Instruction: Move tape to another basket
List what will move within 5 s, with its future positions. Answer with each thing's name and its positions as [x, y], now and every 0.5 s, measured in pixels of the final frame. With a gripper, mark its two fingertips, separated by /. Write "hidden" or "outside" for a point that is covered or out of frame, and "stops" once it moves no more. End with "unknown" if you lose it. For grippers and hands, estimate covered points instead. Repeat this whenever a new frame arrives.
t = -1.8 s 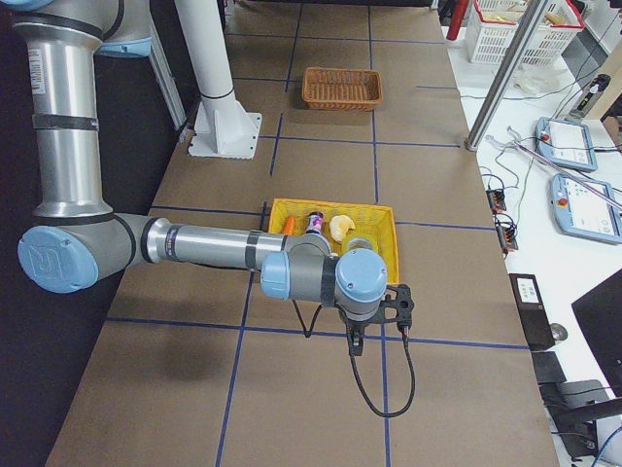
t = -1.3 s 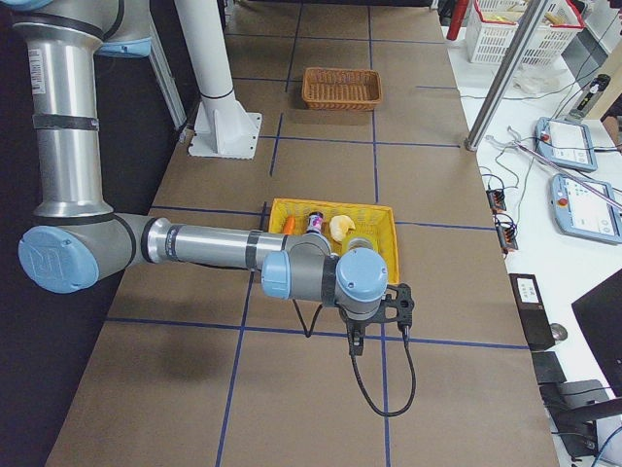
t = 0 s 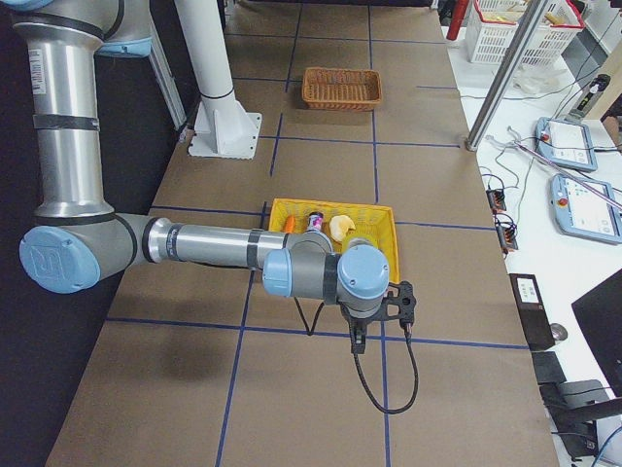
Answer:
robot's right gripper: [358, 304]/[358, 341] [362, 301]/[362, 338] [388, 279]/[394, 315] [385, 263]/[394, 295] [385, 238]/[392, 267] [375, 232]/[382, 259] [367, 238]/[374, 263] [364, 245]/[372, 269] [364, 250]/[371, 274] [362, 253]/[369, 276] [364, 261]/[366, 269]

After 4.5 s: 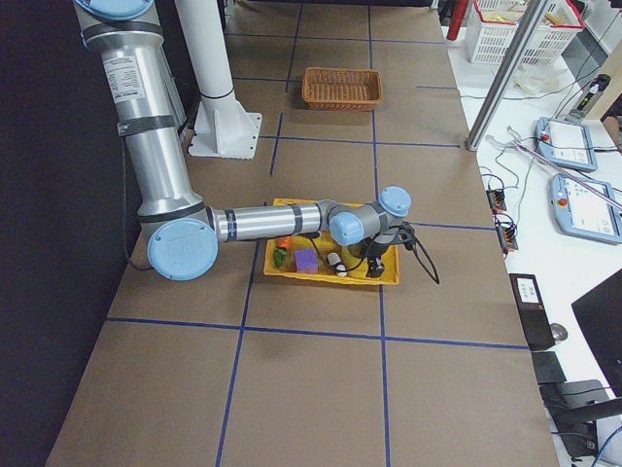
yellow tape roll: [359, 247] [363, 241] [367, 230] [374, 207] [374, 173] [368, 135] [358, 107] [341, 85] [327, 68] [316, 60] [304, 54]
robot's left gripper: outside/[346, 1] outside/[346, 1] outside/[346, 1] outside/[348, 1] outside [365, 13]/[367, 16] [361, 34]/[363, 35] [358, 42]/[360, 38] [346, 44]/[349, 33] [330, 42]/[336, 23] [318, 44]/[328, 22]
robot's right gripper: [362, 254]/[369, 276] [364, 261]/[366, 268] [375, 243]/[377, 249] [380, 213]/[382, 219] [384, 170]/[385, 176] [373, 135]/[373, 141] [355, 112]/[355, 118] [337, 95]/[336, 101] [329, 81]/[328, 87] [318, 73]/[318, 79] [305, 66]/[305, 72]

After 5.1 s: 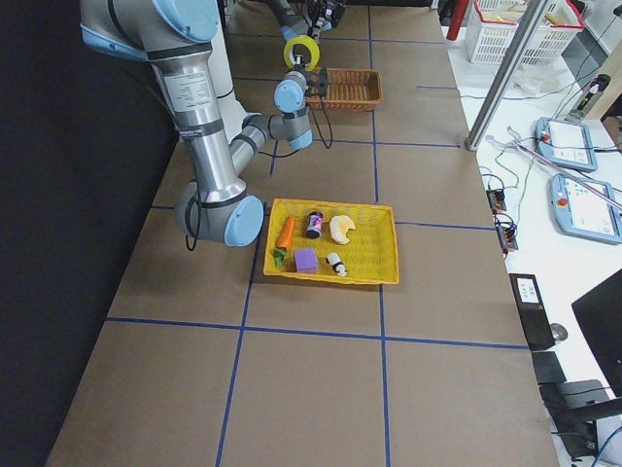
yellow tape roll: [301, 53] [298, 52] [298, 52] [299, 52] [300, 51] [307, 48] [314, 45] [321, 41] [330, 46] [340, 53] [347, 65]
robot's left gripper: [316, 45]/[327, 22] [309, 49]/[320, 27] [301, 53]/[313, 31] [299, 54]/[311, 32] [303, 50]/[307, 42] [303, 47]/[305, 42] [307, 37]/[309, 32] [324, 39]/[326, 35] [334, 50]/[335, 47] [340, 57]/[341, 56] [347, 69]/[347, 70]
robot's right gripper: [303, 65]/[303, 71] [299, 64]/[299, 70] [299, 64]/[299, 70] [298, 64]/[298, 70] [298, 62]/[298, 72] [297, 54]/[296, 80] [301, 54]/[301, 80] [322, 62]/[321, 89] [343, 89]/[343, 114] [360, 131]/[364, 152] [379, 156]/[388, 176]

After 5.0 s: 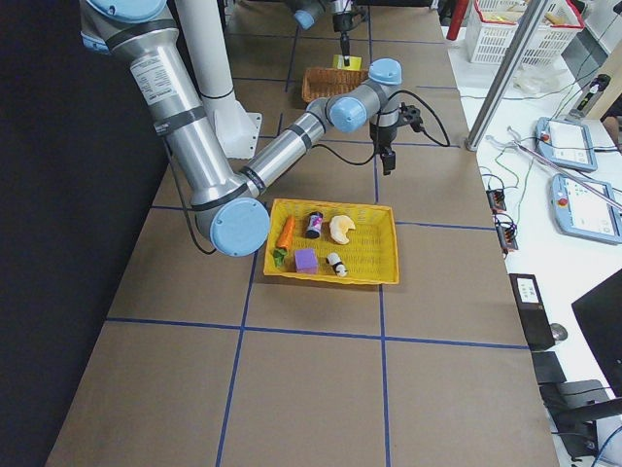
yellow tape roll: [347, 64] [342, 75] [338, 86] stops
robot's left gripper: [347, 68]/[347, 69] [343, 83]/[343, 85] [337, 92]/[336, 94] [341, 81]/[338, 89] [354, 50]/[351, 57] [361, 23]/[358, 30] [362, 7]/[359, 14] outside/[354, 3] outside outside outside
robot's right gripper: [378, 155]/[387, 174] [391, 171]/[403, 193] [398, 192]/[412, 218] [388, 216]/[402, 244] [361, 255]/[371, 286] [341, 291]/[348, 326] [345, 300]/[348, 335] [349, 297]/[350, 333] stops

